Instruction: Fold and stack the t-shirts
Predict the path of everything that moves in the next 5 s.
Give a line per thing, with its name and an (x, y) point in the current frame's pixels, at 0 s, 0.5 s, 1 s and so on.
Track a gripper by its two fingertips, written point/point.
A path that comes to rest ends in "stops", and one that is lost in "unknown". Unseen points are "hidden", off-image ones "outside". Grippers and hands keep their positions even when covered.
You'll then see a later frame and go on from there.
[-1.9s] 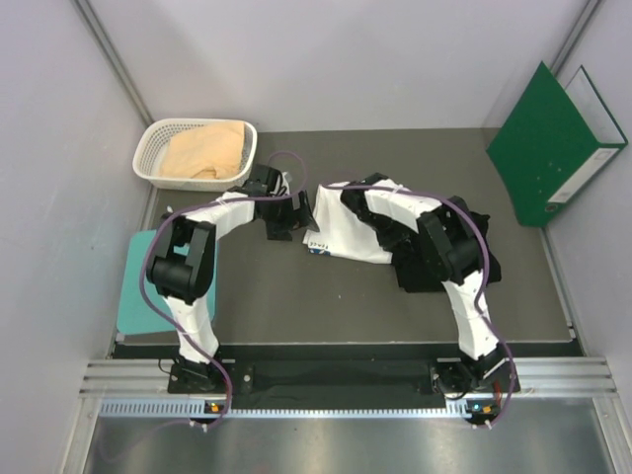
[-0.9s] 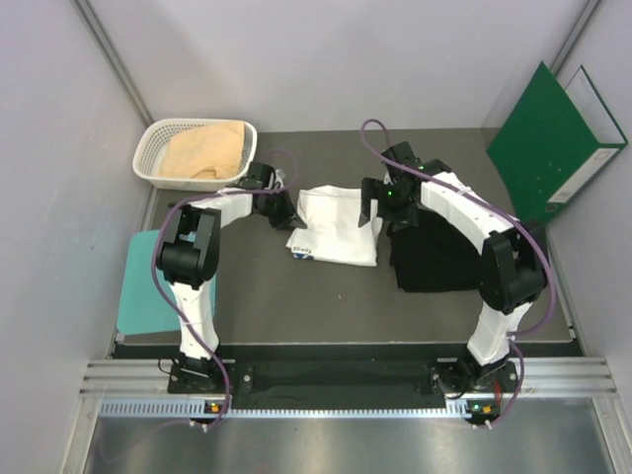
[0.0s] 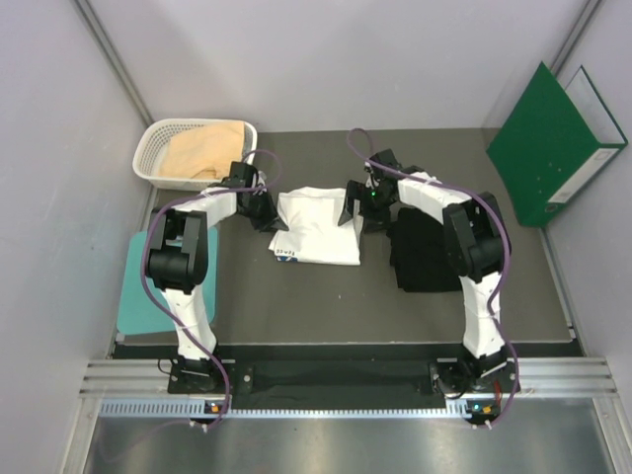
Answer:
white t-shirt: (318, 226) (314, 226) (330, 231) (365, 228) (425, 236) (432, 242) (440, 239) (444, 237) stops
robot's left gripper: (286, 229)/(286, 229) (286, 227)/(286, 227) (254, 227)/(279, 214) (245, 240)/(270, 226) (246, 245)/(271, 231) (249, 246)/(273, 232) (251, 249)/(275, 235) (252, 246)/(276, 233) (253, 246)/(277, 234) (258, 250)/(282, 238) (290, 244)/(314, 234)
robot's right gripper: (340, 224)/(365, 231) (337, 229)/(343, 230) (348, 233)/(351, 233) (371, 210)/(374, 210) (453, 227)/(456, 227) (467, 239)/(470, 240) (470, 242)/(474, 242) (476, 233)/(481, 234) (470, 242)/(507, 242) (448, 192)/(451, 192) (413, 211)/(413, 211)

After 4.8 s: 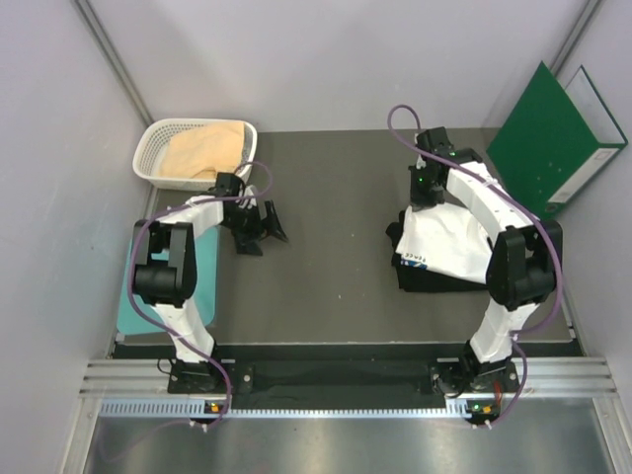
white t-shirt: (446, 239) (446, 239) (446, 239) (448, 239) (450, 240) (450, 239) (451, 242) (451, 241) (450, 241) (458, 246) (499, 268)
black t-shirt: (444, 251) (444, 251) (444, 251) (444, 251) (444, 251) (444, 251) (444, 251) (444, 251) (444, 251) (452, 256) (490, 276)
robot's left gripper: (264, 253)/(288, 241) (376, 225)/(397, 221) (389, 251)/(411, 246) (405, 244)/(426, 240) (417, 246)/(417, 246) (419, 245)/(419, 245) (400, 259)/(424, 261) (340, 243)/(367, 240) (290, 232)/(319, 226) (289, 240)/(317, 235) (289, 240)/(317, 235)
robot's right gripper: (414, 209)/(414, 209) (427, 210)/(427, 210) (466, 223)/(466, 223) (484, 229)/(484, 229) (487, 230)/(487, 230) (481, 228)/(481, 228) (478, 226)/(478, 226) (419, 192)/(419, 192) (379, 230)/(379, 230) (397, 247)/(397, 247) (444, 258)/(444, 258)

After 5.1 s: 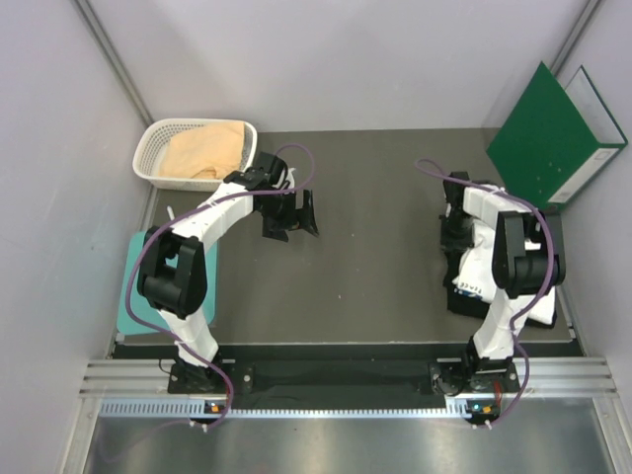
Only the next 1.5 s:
white t-shirt: (509, 274) (524, 285) (530, 289) (530, 289)
black t-shirt: (500, 280) (514, 290) (520, 293) (520, 293)
robot's left gripper: (289, 240)/(318, 235) (291, 239)/(319, 233) (281, 235)/(311, 233) (255, 233)/(287, 234)
robot's right gripper: (451, 262)/(452, 262) (468, 280)/(468, 280) (426, 241)/(461, 240) (403, 201)/(437, 200)

